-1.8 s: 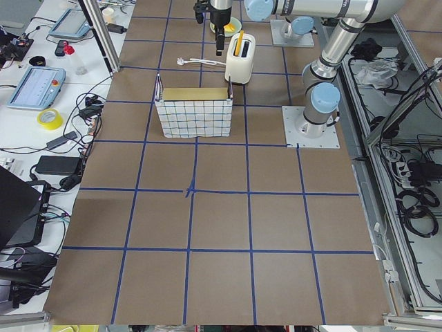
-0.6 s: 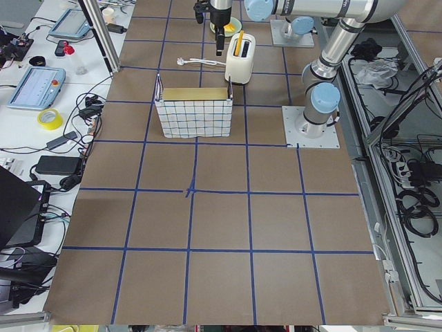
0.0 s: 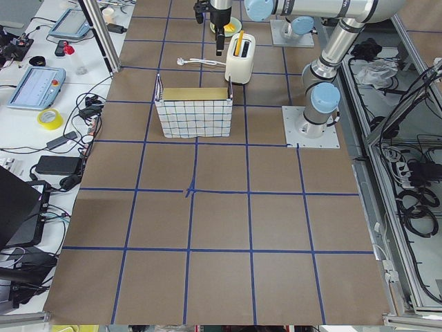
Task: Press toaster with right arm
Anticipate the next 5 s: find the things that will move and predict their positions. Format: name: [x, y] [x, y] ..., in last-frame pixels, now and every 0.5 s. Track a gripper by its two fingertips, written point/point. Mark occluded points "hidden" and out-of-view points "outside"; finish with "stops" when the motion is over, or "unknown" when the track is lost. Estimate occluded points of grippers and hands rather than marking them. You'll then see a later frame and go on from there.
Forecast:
right gripper: outside [235, 6]/[237, 6] [237, 11]/[239, 11] [240, 19]/[242, 19] [243, 28]/[245, 28] [244, 30]/[246, 30] [244, 31]/[247, 31] [244, 32]/[247, 32] [244, 34]/[246, 34] stops

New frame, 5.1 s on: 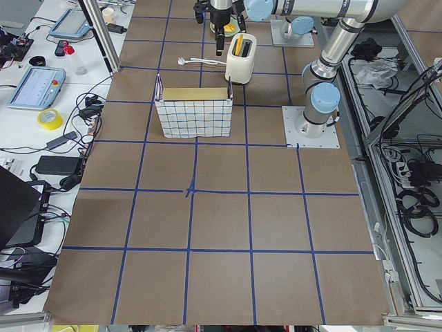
right gripper: [244, 37]/[246, 37] [244, 39]/[246, 39] [242, 38]/[245, 38] [238, 30]/[240, 30] [234, 22]/[236, 22] [231, 18]/[233, 18] outside outside outside outside outside

